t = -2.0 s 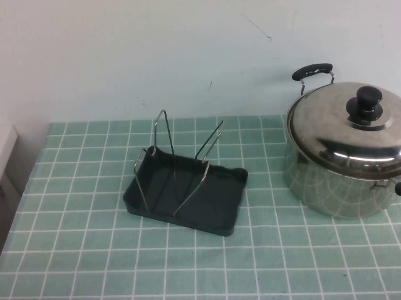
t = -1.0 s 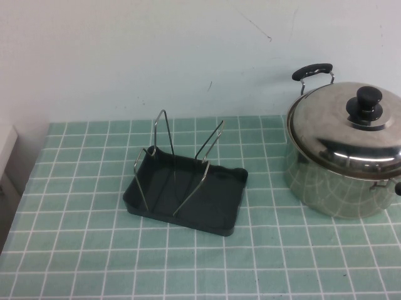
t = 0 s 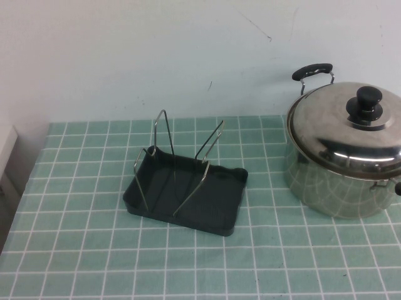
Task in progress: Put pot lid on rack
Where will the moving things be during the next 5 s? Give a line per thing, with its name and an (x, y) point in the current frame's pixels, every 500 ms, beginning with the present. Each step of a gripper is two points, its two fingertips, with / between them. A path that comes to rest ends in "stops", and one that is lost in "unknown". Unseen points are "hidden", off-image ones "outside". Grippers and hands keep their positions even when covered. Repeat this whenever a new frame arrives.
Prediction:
steel pot lid with black knob: (352, 128) (352, 128) (352, 128) (352, 128) (352, 128) (352, 128) (341, 110) (314, 64) (170, 155) (136, 184) (116, 185)
robot's left gripper: outside outside outside (26, 141)/(26, 141) (36, 152)/(36, 152) (41, 157)/(41, 157) (43, 156)/(43, 156) (73, 169)/(28, 136) (89, 182)/(38, 144) (97, 194)/(88, 185) (93, 189)/(90, 186)
robot's right gripper: outside outside outside (382, 76)/(387, 73) (354, 100)/(387, 79) (350, 112)/(369, 100) (351, 102)/(368, 90) (370, 16)/outside (187, 128)/(199, 90) (154, 147)/(167, 111) (147, 146)/(162, 103)

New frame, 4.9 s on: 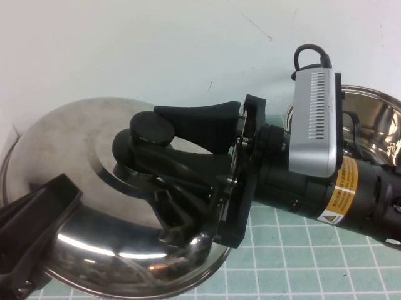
steel pot lid with black knob: (118, 197) (108, 137) (130, 96) (202, 84) (197, 95) (192, 106) (187, 117) (187, 127) (187, 136) (187, 140) (187, 140)
black lid rack with wire holders: hidden hidden (185, 184) (185, 184) (185, 184) (185, 184) (185, 184) (190, 181) (194, 179) stops
robot's left gripper: (91, 187)/(85, 182) (97, 153)/(97, 150) (136, 56)/(139, 54) (210, 77)/(213, 76) (205, 68)/(208, 68) (197, 103)/(200, 104) (198, 129)/(201, 130) (200, 144)/(203, 145) (191, 123)/(212, 134) (131, 2)/(145, 10) outside
robot's right gripper: (147, 150)/(158, 117) outside outside outside outside outside outside outside outside outside outside

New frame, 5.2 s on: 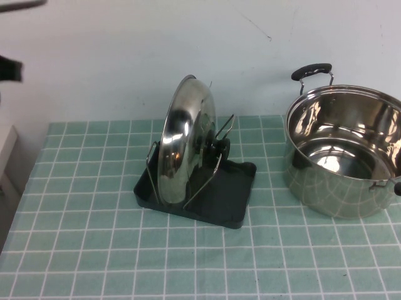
robot's left gripper: outside (85, 171)/(85, 171) (88, 243)/(88, 243) (93, 253)/(93, 254) (7, 248)/(7, 248) (10, 296)/(10, 296) outside stops

